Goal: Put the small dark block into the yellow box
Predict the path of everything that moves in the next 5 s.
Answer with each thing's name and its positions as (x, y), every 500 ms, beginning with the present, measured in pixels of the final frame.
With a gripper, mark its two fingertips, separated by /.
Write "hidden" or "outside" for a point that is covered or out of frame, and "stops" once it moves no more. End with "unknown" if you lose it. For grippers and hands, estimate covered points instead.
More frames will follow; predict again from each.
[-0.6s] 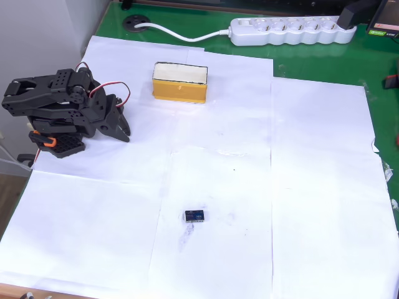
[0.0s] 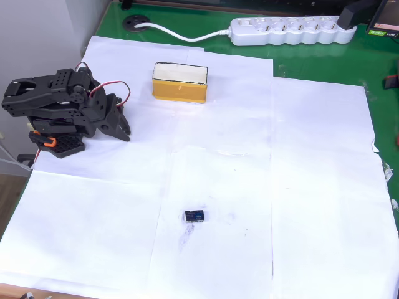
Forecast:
black robot gripper: (128, 141)/(130, 135) (130, 130)/(131, 124) (132, 123)/(133, 116) (140, 140)/(142, 132) (155, 169)/(160, 156) (174, 196)/(176, 174) (183, 204)/(184, 183) (188, 219)/(189, 197) (187, 227)/(189, 206) (189, 231)/(192, 210) (193, 229)/(196, 210)

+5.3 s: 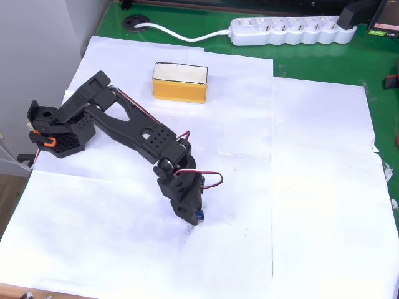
small dark block: (195, 216) (193, 219) (184, 184) (173, 100) (165, 59) (169, 60) hidden hidden hidden hidden hidden
black robot gripper: (196, 226)/(200, 211) (193, 227)/(196, 216) (184, 192)/(187, 180) (176, 106)/(175, 95) (169, 65)/(166, 56) (172, 66)/(169, 57) (177, 69)/(173, 57) (182, 71)/(176, 55) (172, 67)/(163, 41) (160, 86)/(154, 57) (143, 133)/(144, 122)

